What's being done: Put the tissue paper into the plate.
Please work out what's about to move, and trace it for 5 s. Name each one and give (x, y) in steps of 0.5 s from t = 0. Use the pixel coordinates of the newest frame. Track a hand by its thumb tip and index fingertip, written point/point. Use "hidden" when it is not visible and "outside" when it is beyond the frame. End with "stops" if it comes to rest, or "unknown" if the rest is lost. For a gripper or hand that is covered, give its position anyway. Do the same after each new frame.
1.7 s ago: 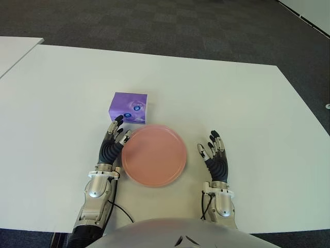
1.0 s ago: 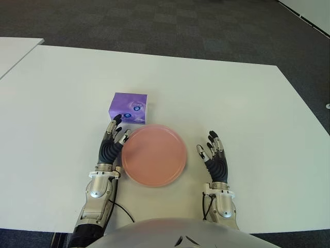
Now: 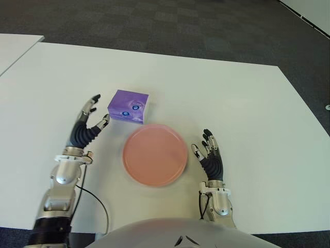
left robot hand: (108, 115)/(100, 95) (111, 109)/(103, 77) (114, 102)/(106, 60) (129, 104)/(129, 62) (139, 121)/(152, 89) (138, 126)/(154, 97) (139, 128)/(154, 101) (135, 122)/(149, 94) (130, 114)/(143, 85) (127, 108)/(137, 78) (124, 112)/(134, 83)
right robot hand: (192, 145)/(205, 130) (191, 143)/(204, 128) (190, 142)/(202, 127) (188, 139)/(201, 125) (186, 136)/(199, 121) stops

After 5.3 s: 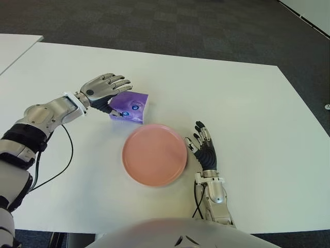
purple tissue pack: (129, 106) (129, 106) (129, 106) (131, 105) (131, 104) (131, 104) (132, 104) (134, 104) stops
left robot hand: (123, 116)/(132, 88) (124, 122)/(131, 96) (125, 122)/(133, 97) (127, 121)/(134, 95) (129, 120)/(136, 94) (130, 121)/(137, 95) (130, 121)/(138, 95) (133, 118)/(140, 97) (133, 116)/(140, 97) stops

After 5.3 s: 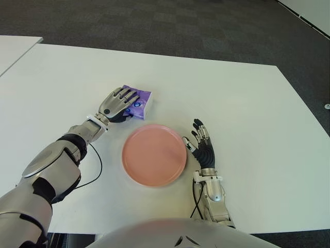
purple tissue pack: (134, 102) (133, 104) (132, 106) (131, 107) (132, 97) (142, 83) (152, 91) (156, 119) (156, 146) (148, 150) (150, 152)
left robot hand: (133, 116)/(139, 97) (134, 117)/(137, 98) (135, 119)/(136, 100) (136, 119)/(135, 100) (138, 108)/(135, 87) (148, 97)/(142, 71) (158, 108)/(153, 80) (159, 135)/(161, 107) (155, 161)/(164, 133) (149, 163)/(159, 136) (150, 164)/(162, 140)

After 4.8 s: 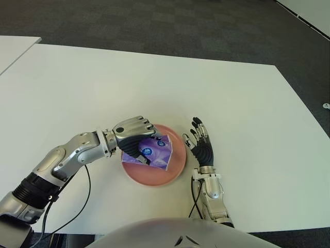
purple tissue pack: (149, 151) (151, 153) (152, 154) (155, 154) (157, 153) stops
left robot hand: (150, 164)/(160, 138) (151, 165)/(163, 141) (153, 167)/(167, 139) (155, 168)/(174, 134) (156, 167)/(175, 130) (156, 165)/(173, 128) (140, 138)/(149, 101) (116, 97)/(111, 61) (103, 95)/(93, 73) (109, 112)/(98, 97) (113, 121)/(102, 107)

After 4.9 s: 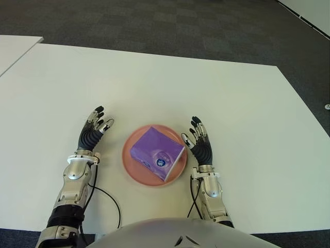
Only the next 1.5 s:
left robot hand: (113, 120)/(102, 106) (115, 122)/(104, 108) (118, 122)/(107, 108) (121, 122)/(111, 107)

